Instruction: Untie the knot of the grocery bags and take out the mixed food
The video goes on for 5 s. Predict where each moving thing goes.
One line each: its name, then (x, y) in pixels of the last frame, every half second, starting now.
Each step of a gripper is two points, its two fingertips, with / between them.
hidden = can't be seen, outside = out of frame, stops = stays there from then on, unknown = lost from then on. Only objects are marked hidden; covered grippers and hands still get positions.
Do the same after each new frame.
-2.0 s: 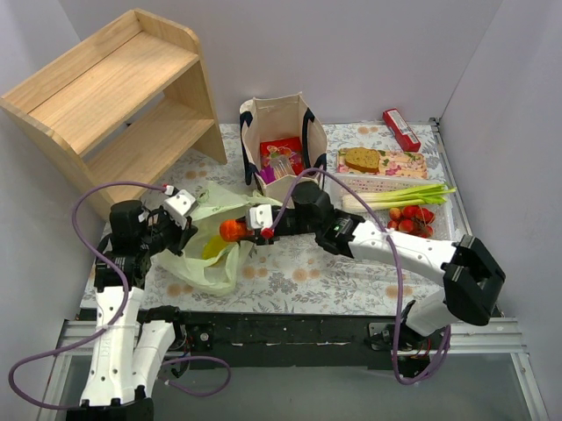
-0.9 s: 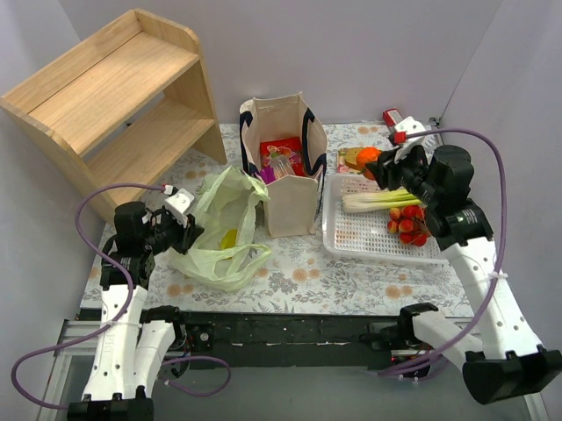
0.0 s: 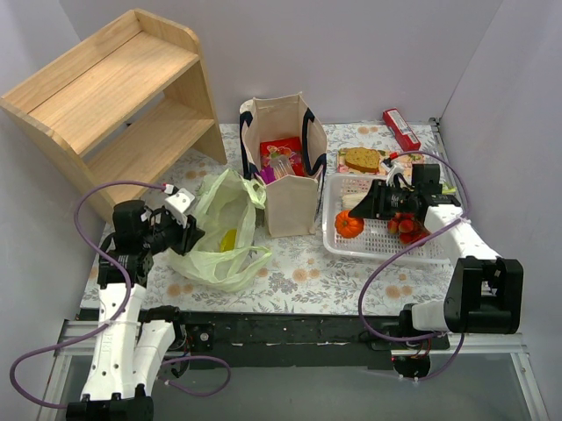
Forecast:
small orange pumpkin: (350, 224) (348, 228) (350, 213) (348, 238) (346, 234) (345, 234) (343, 228) (344, 224) stops
robot's left gripper: (199, 227)/(205, 231) (193, 222)/(199, 226) (191, 220)/(199, 226) (191, 218)/(201, 225) (193, 221)/(203, 228) (194, 223)/(204, 230) (194, 222)/(204, 229) (194, 223)/(205, 231) (197, 224)/(205, 230) (198, 226)/(202, 228) (199, 230)/(200, 231)
robot's right gripper: (350, 213)/(357, 213) (349, 217)/(356, 218) (350, 202)/(360, 204) (352, 187)/(372, 184) (340, 226)/(355, 206) (341, 246)/(349, 226) (346, 235)/(349, 227) (353, 220)/(353, 220) (297, 218)/(297, 206) (225, 241)/(225, 240) (235, 277)/(234, 276)

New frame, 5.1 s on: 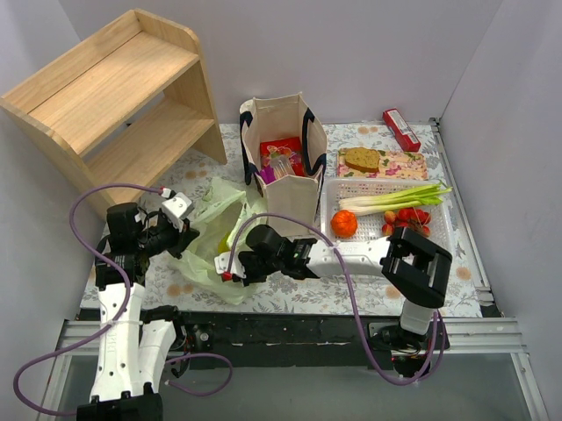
light green plastic bag: (218, 239) (216, 240) (217, 237) (216, 234) (216, 232) (215, 234) (215, 232) (216, 226) (215, 224) (213, 226) (212, 232)
robot's right gripper: (236, 277)/(235, 276) (214, 248)/(213, 246) (226, 257)/(220, 241) (231, 254)/(220, 238) (226, 235)/(224, 232) (219, 236)/(218, 234) (229, 241)/(223, 227) (233, 221)/(226, 203) (228, 223)/(218, 206) (227, 223)/(226, 221) (229, 243)/(228, 240)

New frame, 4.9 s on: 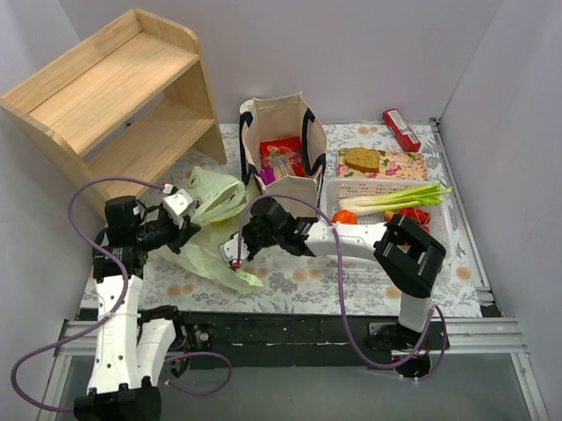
yellow starfruit: hidden (213, 246) hidden hidden hidden hidden hidden hidden hidden hidden (235, 230)
light green plastic bag: (211, 228) (214, 242) (209, 243) (210, 238) (211, 230) (213, 223) (216, 229) (216, 227) (219, 225) (217, 226) (216, 228)
robot's right gripper: (232, 239)/(231, 237) (224, 244)/(220, 234) (217, 258)/(209, 241) (218, 257)/(211, 238) (218, 245)/(212, 218) (223, 237)/(220, 219) (230, 243)/(228, 239) (235, 244)/(230, 223) (245, 234)/(239, 212) (240, 224)/(239, 220) (234, 234)/(231, 219)

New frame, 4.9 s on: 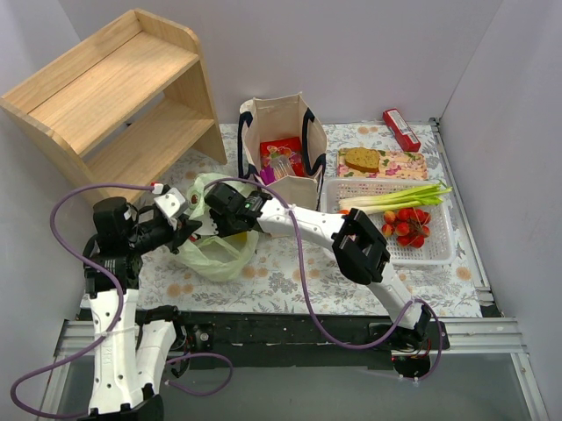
yellow starfruit: (235, 230) (235, 233) hidden hidden (232, 228) (228, 235) (241, 186) (335, 190) (371, 209) (375, 231) (378, 243)
light green plastic bag: (215, 228) (218, 228) (221, 225) (223, 227) (228, 229) (224, 238) stops
robot's left gripper: (202, 221)/(203, 222) (202, 227)/(202, 228) (202, 229)/(203, 231) (203, 232)/(204, 233) (201, 234)/(202, 235) (197, 230)/(198, 231) (195, 228)/(196, 229) (197, 227)/(198, 228) (199, 227)/(200, 228) (199, 228)/(200, 229) (193, 224)/(206, 235)
robot's right gripper: (233, 227)/(231, 220) (238, 244)/(235, 218) (246, 238)/(247, 215) (245, 234)/(245, 218) (248, 237)/(247, 221) (243, 252)/(239, 235) (239, 209)/(238, 188) (358, 197)/(367, 181) (370, 236)/(382, 231) (365, 241)/(384, 236) (361, 205)/(381, 188)

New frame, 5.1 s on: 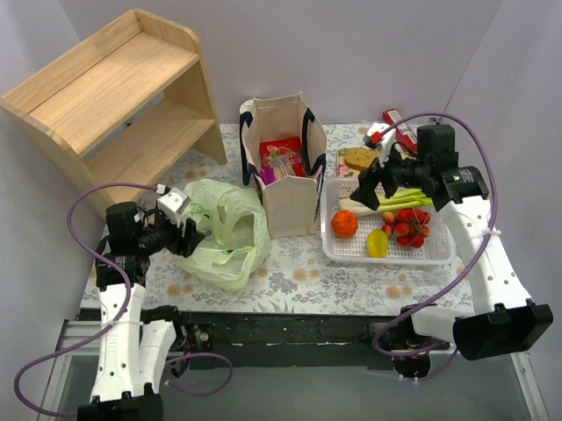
light green plastic bag: (223, 234) (221, 227) (200, 204) (199, 147) (227, 108) (255, 115) (260, 129) (263, 138) stops
beige canvas tote bag: (284, 165) (282, 165) (282, 180) (279, 217) (277, 239) (277, 239) (277, 239) (271, 237) (261, 234) (262, 233) (266, 232)
purple snack bag: (268, 179) (268, 179) hidden (263, 262) (263, 262) (263, 262) (263, 262) (263, 260) (263, 255) (264, 255) (269, 257)
red snack packet: (282, 157) (282, 157) (279, 172) (273, 207) (272, 226) (274, 225) (274, 225) (264, 223) (245, 218) (242, 217) (245, 212)
clear plastic bottle: (283, 172) hidden hidden (279, 248) (279, 248) (279, 247) (279, 247) (273, 244) (262, 239) (262, 239) (269, 241)
robot's left gripper: (189, 222)/(205, 233) (198, 216)/(199, 217) (181, 170)/(183, 171) (179, 63)/(181, 64) (261, 42)/(262, 44) (280, 41)/(300, 68) (252, 81)/(276, 114) (231, 166)/(254, 192) (217, 162)/(243, 188) (205, 168)/(231, 188) (225, 178)/(226, 179)
robot's right gripper: (349, 196)/(365, 170) (288, 188)/(289, 152) (274, 198)/(274, 198) (280, 252)/(271, 234) (285, 220)/(283, 179) (303, 191)/(316, 153) (296, 196)/(310, 163) (275, 189)/(275, 189) (247, 170)/(249, 153) (246, 224)/(244, 212) (271, 245)/(269, 233)

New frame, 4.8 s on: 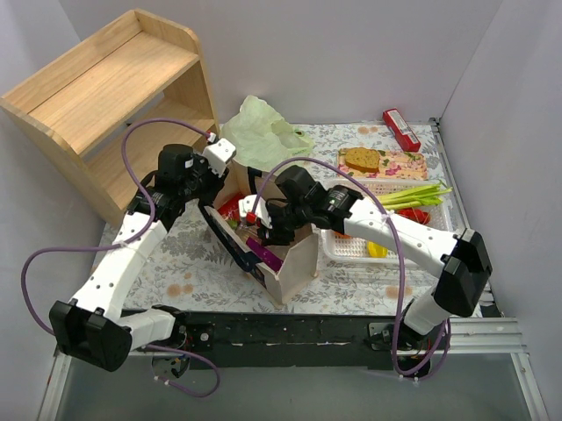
beige canvas tote bag: (263, 232) (271, 231) (276, 231) (278, 233) (281, 236) (280, 233) (279, 232) (272, 230) stops
purple snack bag: (264, 255) (275, 259) (281, 263) (283, 266) (284, 269) (285, 268) (282, 267) (289, 205) (281, 166) (265, 156) (260, 157)
red snack packet: (241, 216) (250, 208) (254, 204) (256, 203) (257, 202) (257, 202) (255, 202) (258, 211) (259, 216) stops
clear plastic bottle: (262, 239) (277, 245) (284, 247) (282, 245) (280, 244) (280, 244) (279, 244) (274, 244) stops
robot's left gripper: (220, 181)/(224, 185) (233, 167)/(234, 168) (244, 156)/(245, 158) (244, 158)/(245, 160) (243, 159)/(244, 161) (244, 159)/(244, 160) (242, 158)/(243, 159) (242, 158)/(246, 163) (220, 125)/(246, 162) (239, 137)/(254, 168) (250, 158)/(251, 160)
robot's right gripper: (261, 245)/(260, 234) (277, 238)/(276, 224) (274, 237)/(275, 216) (274, 244)/(278, 217) (274, 244)/(276, 223) (273, 252)/(272, 237) (273, 263)/(273, 261) (291, 200)/(291, 200) (288, 151)/(288, 151) (264, 139)/(264, 139) (259, 145)/(259, 145)

